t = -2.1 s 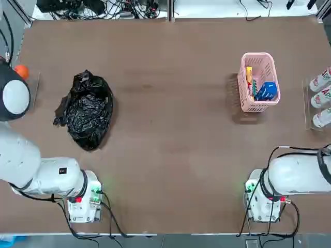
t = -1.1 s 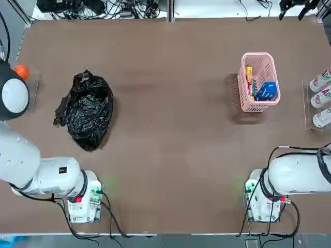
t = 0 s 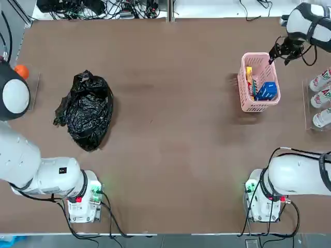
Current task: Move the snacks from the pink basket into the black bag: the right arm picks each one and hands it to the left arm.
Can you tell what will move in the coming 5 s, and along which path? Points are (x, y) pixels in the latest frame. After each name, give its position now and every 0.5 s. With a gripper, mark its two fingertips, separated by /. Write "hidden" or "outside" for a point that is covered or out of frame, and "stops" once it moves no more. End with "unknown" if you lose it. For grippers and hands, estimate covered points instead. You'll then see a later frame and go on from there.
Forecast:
blue cookie box: (266, 92) (266, 92) (266, 92) (266, 92) (266, 92) (266, 92) (266, 92) (265, 92) (269, 86) (275, 77) (280, 61)
right gripper: (270, 64)/(286, 65) (268, 75)/(284, 75) (266, 81)/(281, 81) (263, 86)/(278, 87) (261, 90)/(276, 91) (260, 92)/(274, 93) (261, 92)/(271, 93) (263, 91)/(269, 93) (268, 82)/(275, 84) (277, 68)/(284, 70) (283, 50)/(290, 53)

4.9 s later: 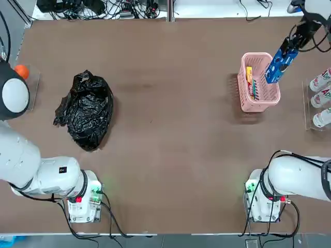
blue cookie box: (281, 64) (275, 52) (253, 45) (226, 34) (199, 22) (168, 17) (145, 19) (143, 18) (141, 19) (140, 20) (139, 21)
left gripper: outside outside outside outside (93, 14)/(97, 6) (109, 24)/(111, 11) (117, 27)/(118, 13) (119, 26)/(122, 12) (123, 28)/(126, 13) (127, 31)/(130, 16) (131, 34)/(134, 18)
right gripper: (283, 52)/(291, 55) (279, 40)/(287, 44) (260, 33)/(265, 39) (234, 23)/(238, 32) (208, 13)/(211, 25) (177, 10)/(180, 23) (155, 12)/(157, 26) (152, 12)/(155, 25) (149, 12)/(153, 26) (148, 13)/(151, 27) (146, 15)/(149, 29)

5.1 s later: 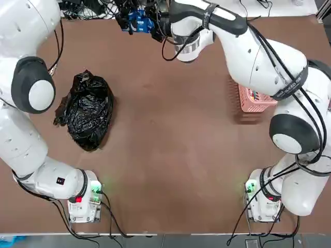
blue cookie box: (139, 21) (138, 21) (128, 20) (111, 37) (93, 54) (89, 79) (90, 93) (90, 97) stops
left gripper: (131, 35)/(135, 19) (131, 34)/(134, 21) (123, 32)/(126, 19) (105, 47)/(109, 36) (87, 63)/(92, 53) (83, 85)/(90, 77) (80, 94)/(91, 86) (76, 83)/(89, 75) (74, 60)/(85, 50) (73, 33)/(84, 22) (63, 19)/(75, 10)
right gripper: (145, 15)/(148, 29) (145, 12)/(148, 31) (143, 8)/(145, 33) (149, 6)/(151, 29) (154, 4)/(158, 25) (162, 1)/(164, 16) (175, 0)/(174, 9) (200, 8)/(203, 12) (227, 27)/(239, 25) (251, 46)/(265, 42) (255, 65)/(269, 63)

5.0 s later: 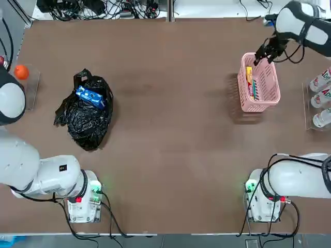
left gripper: (63, 19)/(75, 10) (58, 14)/(70, 7) stops
right gripper: (255, 65)/(269, 63) (251, 73)/(265, 71) (250, 78)/(262, 77) (249, 82)/(259, 82) (247, 85)/(256, 85) (246, 86)/(254, 87) (247, 87)/(253, 88) (248, 87)/(251, 88) stops

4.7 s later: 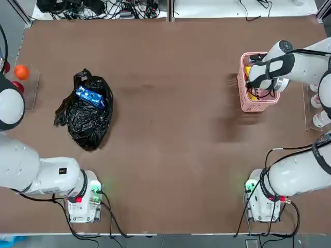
yellow snack packet: (251, 84) (251, 82) (254, 80) (258, 78) (259, 77) (259, 83) (259, 84) (259, 82) (261, 76) (261, 64) (245, 46)
left gripper: (56, 14)/(68, 7) (56, 14)/(68, 7) (56, 14)/(68, 7) (56, 14)/(68, 7) (56, 14)/(68, 7) (58, 14)/(70, 7) (59, 14)/(71, 7) (60, 14)/(71, 7) (60, 14)/(71, 7) (61, 15)/(72, 7) (64, 16)/(74, 7)
right gripper: (247, 87)/(250, 88) (247, 85)/(250, 86) (249, 81)/(252, 82) (254, 77)/(257, 78) (257, 77)/(259, 78) (255, 83)/(258, 84) (255, 84)/(258, 85) (256, 83)/(258, 83) (258, 76)/(260, 76) (258, 64)/(260, 65) (242, 47)/(245, 47)

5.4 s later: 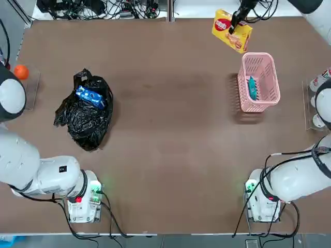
yellow snack packet: (232, 31) (207, 25) (179, 25) (163, 29) (154, 32) (146, 36) (142, 39) (141, 42) (141, 45) (127, 46) (110, 45)
left gripper: (66, 18)/(76, 8) (85, 25)/(91, 12) (101, 25)/(105, 11) (111, 25)/(115, 10) (118, 25)/(122, 10) (124, 24)/(129, 9) (128, 25)/(132, 12) (129, 27)/(133, 17) (131, 29)/(135, 22) (119, 29)/(123, 24) (103, 29)/(107, 24)
right gripper: (230, 33)/(232, 33) (205, 27)/(208, 28) (177, 28)/(180, 29) (161, 32)/(163, 33) (152, 35)/(155, 37) (144, 38)/(146, 40) (139, 40)/(141, 43) (137, 41)/(140, 44) (135, 42)/(138, 45) (134, 39)/(137, 45) (132, 36)/(136, 44)

